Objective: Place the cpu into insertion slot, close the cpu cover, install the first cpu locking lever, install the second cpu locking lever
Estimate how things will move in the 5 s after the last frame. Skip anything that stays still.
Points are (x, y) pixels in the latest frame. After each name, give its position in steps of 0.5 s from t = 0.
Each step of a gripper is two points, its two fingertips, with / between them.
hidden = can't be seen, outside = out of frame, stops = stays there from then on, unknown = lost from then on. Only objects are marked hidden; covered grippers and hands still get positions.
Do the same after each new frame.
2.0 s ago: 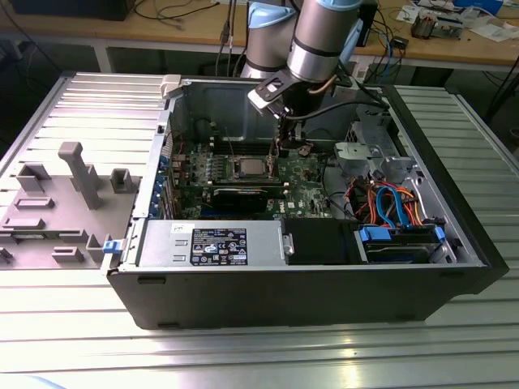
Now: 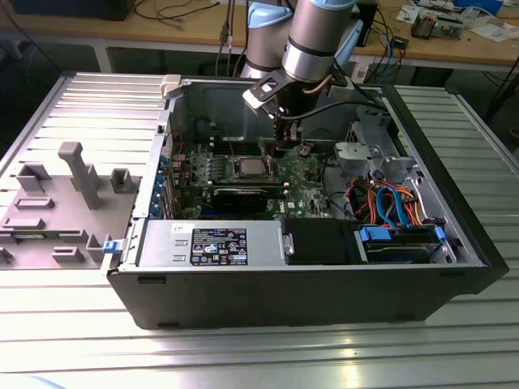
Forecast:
metal CPU locking lever: (271, 158) (269, 159) (267, 160) (266, 161) (264, 161) (264, 162) (264, 162) (262, 163) (260, 164) (259, 165) (257, 167)
gripper: (277, 157)/(277, 156) (275, 157)/(275, 156) (271, 158)/(271, 157) (264, 158)/(264, 158) (259, 158)/(259, 158) (258, 159)/(258, 158) (258, 159)/(258, 158) (257, 159)/(257, 158) (252, 160)/(252, 160) stops

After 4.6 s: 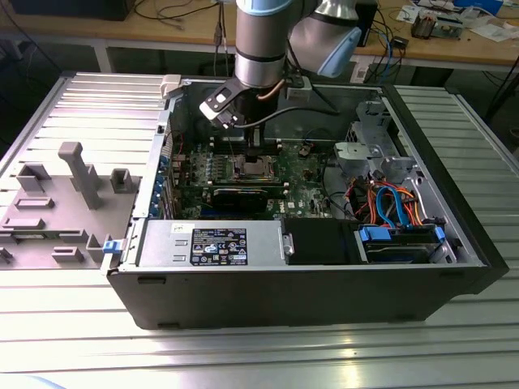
metal CPU locking lever: (259, 165) (257, 167) (255, 169) (254, 171) stops

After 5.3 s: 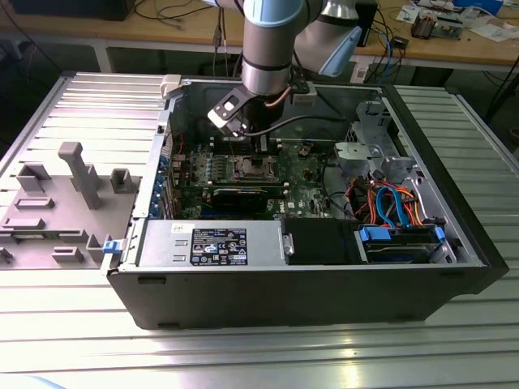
gripper: (256, 164)/(256, 164) (256, 163)/(256, 163) (257, 161)/(257, 161) (257, 160)/(257, 159) (257, 159)/(257, 159) (257, 159)/(257, 159) (257, 159)/(257, 159) (257, 157)/(257, 157) (257, 154)/(257, 154) stops

